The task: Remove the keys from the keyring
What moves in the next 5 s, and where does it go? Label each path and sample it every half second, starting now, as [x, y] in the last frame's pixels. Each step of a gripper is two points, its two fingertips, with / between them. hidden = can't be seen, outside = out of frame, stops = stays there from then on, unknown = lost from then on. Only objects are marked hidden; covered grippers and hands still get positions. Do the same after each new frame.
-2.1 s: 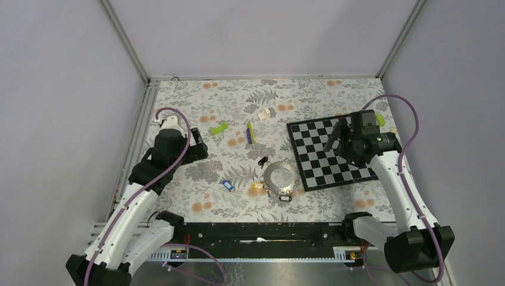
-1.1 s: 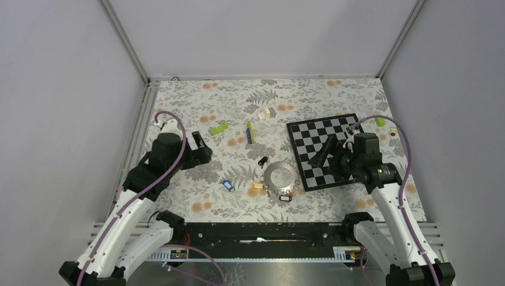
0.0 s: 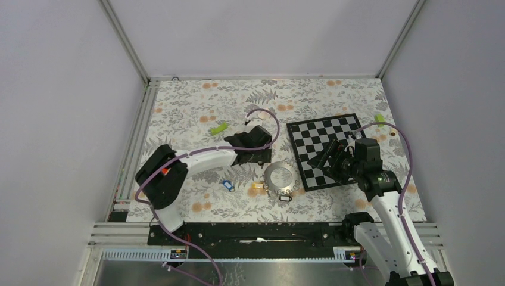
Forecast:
robot's left gripper: [245, 155]/[266, 156] [254, 155]/[270, 156] [258, 154]/[270, 156] [263, 156]/[266, 156] [256, 163]/[256, 163] [242, 156]/[258, 163] [245, 153]/[259, 164] [253, 156]/[263, 167] [261, 159]/[266, 165] [260, 165]/[260, 165] [252, 168]/[252, 168]

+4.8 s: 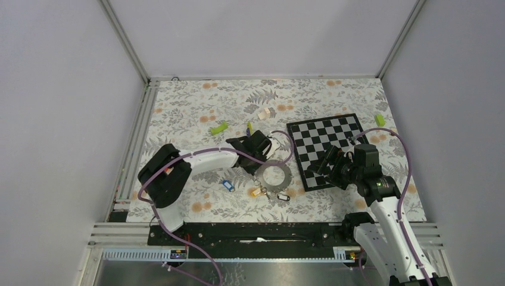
large metal keyring: [273, 175] [268, 175] [257, 164] [270, 160] [260, 141] [261, 146] [263, 153] [264, 159] [270, 163] [276, 166] [284, 180]
key with yellow tag: [257, 191] [256, 198] [252, 180] [254, 181] [240, 147] [241, 151] [244, 155] [246, 160] [249, 164] [251, 167] hidden
key with black-and-white tag: [283, 197] [283, 197] [261, 186] [270, 190] hidden hidden hidden hidden hidden hidden hidden
robot's left gripper: [253, 169]/[253, 169] [251, 167]/[251, 167] [257, 155]/[257, 155] [261, 147]/[261, 147] [259, 137]/[259, 137] [263, 148]/[263, 148] [267, 150]/[267, 150] [267, 151]/[267, 151] [266, 150]/[266, 150] [253, 148]/[260, 151] [243, 140]/[259, 155]
robot's right gripper: [308, 167]/[324, 178] [305, 166]/[319, 175] [306, 160]/[316, 162] [302, 148]/[310, 144] [272, 159]/[280, 145] [268, 161]/[274, 149] [262, 160]/[268, 149] [264, 154]/[266, 151] [264, 154]/[264, 153] [271, 157]/[272, 157] [279, 164]/[279, 163]

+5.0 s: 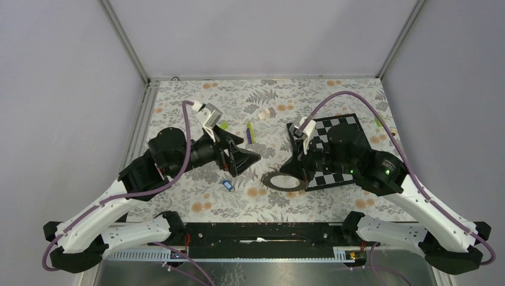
large metal keyring: [285, 181] [292, 202] [292, 206] [293, 212] [296, 215] [299, 219] [299, 221] [297, 219] [299, 211] stops
key with yellow tag: hidden hidden hidden [270, 229] [272, 233] [276, 239] [292, 249] [279, 236] [305, 241] [321, 232] [321, 226]
key with black-and-white tag: hidden hidden hidden [282, 227] [284, 230] [285, 238] [300, 240] [287, 237] [304, 233] [316, 229] [323, 232]
robot's left gripper: [246, 140]/[262, 156] [261, 161]/[265, 183] [275, 180]/[275, 200] [283, 188]/[284, 207] [289, 196]/[289, 206] [294, 199]/[294, 214] [299, 203]/[298, 220] [302, 207]/[301, 225] [294, 195]/[293, 216] [297, 198]/[297, 213] [294, 194]/[295, 209]
robot's right gripper: [280, 169]/[280, 168] [288, 190]/[289, 190] [286, 197]/[286, 196] [292, 204]/[291, 203] [295, 208]/[295, 207] [295, 208]/[295, 208] [296, 210]/[295, 209] [295, 209]/[295, 209] [303, 210]/[303, 209] [302, 203]/[302, 203] [302, 199]/[302, 199]

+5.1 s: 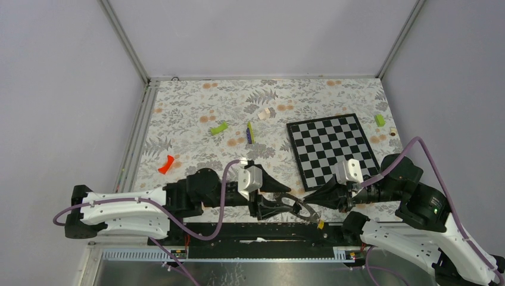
large metal keyring: [298, 208] [301, 204] [302, 204] [302, 205] [302, 205] [300, 203] [284, 199] [275, 192] [270, 185] [264, 183] [263, 177]
key with yellow tag: [320, 225] [302, 236] [301, 234] [303, 231] [316, 236] [304, 234] [272, 228] [272, 215] [280, 201] [276, 199] [259, 181]
key with black-and-white tag: [324, 233] [306, 231] [304, 229] [304, 227] [312, 229] [302, 228] [279, 223] [278, 212] [283, 201] [278, 199] [264, 189]
robot's left gripper: [292, 192]/[294, 207] [295, 195]/[296, 205] [302, 199]/[303, 210] [304, 201]/[305, 211] [304, 207]/[304, 207] [298, 204]/[298, 204] [289, 195]/[289, 195] [280, 185]/[280, 185] [271, 174]/[271, 174] [264, 171]/[264, 171] [261, 162]/[261, 162]
robot's right gripper: [302, 199]/[302, 198] [303, 197]/[303, 197] [303, 199]/[303, 198] [302, 199]/[302, 198] [303, 201]/[303, 200] [303, 201]/[303, 200] [299, 203]/[298, 194] [293, 191]/[297, 170] [288, 165]/[307, 157] [293, 171]/[317, 164] [293, 165]/[307, 155]

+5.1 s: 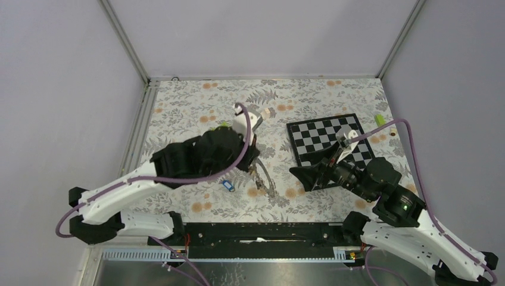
large metal keyring: [263, 175] [265, 169] [270, 168] [274, 168] [275, 171] [277, 170] [280, 167] [282, 169] [284, 172] [285, 175] [286, 176]
key with black fob: hidden hidden hidden [265, 160] [265, 161] [265, 161] [266, 161] [266, 164] [266, 168] stops
key with yellow tag: [254, 174] hidden hidden hidden hidden [261, 167] [262, 163] [261, 164] [261, 169] [263, 175] [264, 176]
key with black-and-white tag: [260, 184] hidden hidden hidden hidden [265, 175] hidden hidden hidden hidden hidden
robot's left gripper: [260, 152]/[260, 152] [265, 147]/[265, 147] [272, 152]/[272, 152] [272, 152]/[272, 152] [273, 153]/[273, 153] [274, 153]/[274, 153] [275, 153]/[275, 153] [276, 154]/[276, 154] [275, 163]/[275, 163] stops
robot's right gripper: [289, 167]/[301, 155] [286, 167]/[295, 151] [275, 163]/[282, 151] [272, 165]/[279, 153] [270, 167]/[275, 156] [268, 163]/[273, 156] [271, 159]/[272, 157] [274, 158]/[275, 157] [277, 167]/[278, 165] stops

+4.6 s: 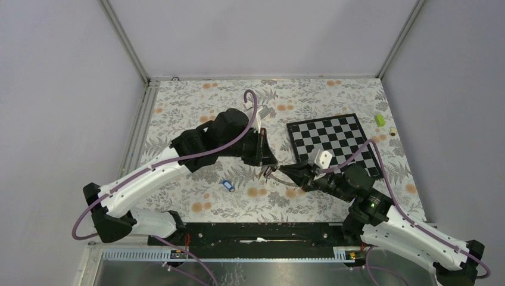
large metal keyring: [286, 175] [286, 176] [289, 176] [290, 178] [287, 179] [288, 180] [289, 181] [290, 181] [292, 183] [292, 186] [291, 188]
key with black fob: [267, 171] [267, 171] [269, 171] [271, 171] [268, 175] [269, 175] [269, 175] [270, 176] [271, 178] [270, 180] [268, 182]
key with yellow tag: [264, 176] [264, 176] [264, 175] [264, 175] [264, 178] [264, 179] [265, 180] [267, 182] [270, 184] [269, 187] [269, 189]
robot's left gripper: [277, 162]/[277, 162] [278, 162]/[278, 162] [279, 162]/[279, 162] [281, 161]/[281, 161] [278, 164]/[278, 164] [279, 166]/[279, 166] [279, 166]/[279, 166] [279, 167]/[279, 167] [281, 169]/[281, 169] [279, 172]/[279, 172] [278, 173]/[278, 173]
robot's right gripper: [279, 167]/[280, 166] [281, 167]/[281, 166] [283, 167]/[283, 166] [285, 165]/[286, 164] [282, 170]/[282, 169] [282, 171]/[283, 170] [281, 171]/[281, 170] [282, 171]/[282, 170] [284, 175]/[285, 174] [282, 180]/[282, 179] [280, 181]/[280, 180]

